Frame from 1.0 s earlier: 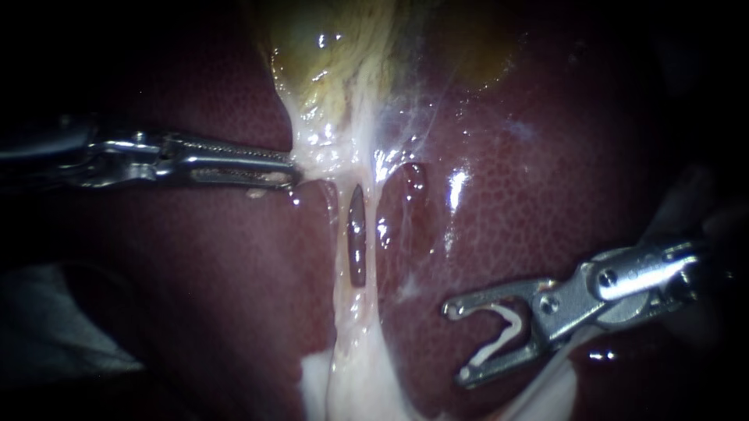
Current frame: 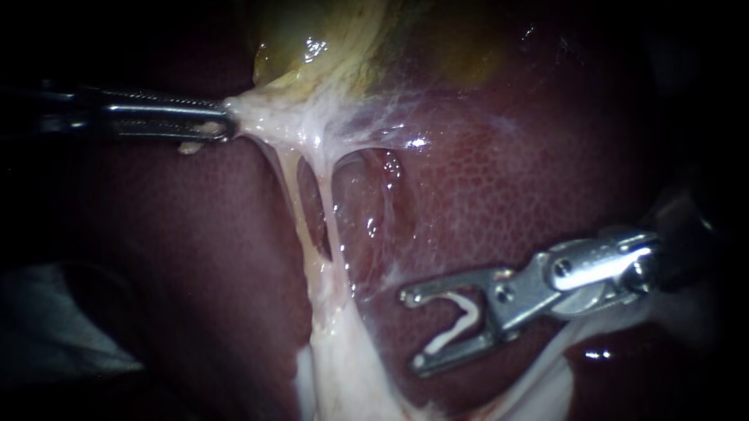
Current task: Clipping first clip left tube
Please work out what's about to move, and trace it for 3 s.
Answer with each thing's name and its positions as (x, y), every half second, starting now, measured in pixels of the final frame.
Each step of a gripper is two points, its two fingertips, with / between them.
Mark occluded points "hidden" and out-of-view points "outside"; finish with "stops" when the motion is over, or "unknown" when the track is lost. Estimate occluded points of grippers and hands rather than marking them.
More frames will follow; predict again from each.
white surgical clip: (453, 320) (370, 280) (357, 260) (324, 260) (312, 299) (305, 304) (301, 289)
right gripper: (404, 296)/(418, 366) (329, 254)/(325, 320) (322, 235)/(317, 296) (284, 237)/(286, 301) (266, 281)/(276, 343) (261, 306)/(262, 323) (255, 290)/(256, 306)

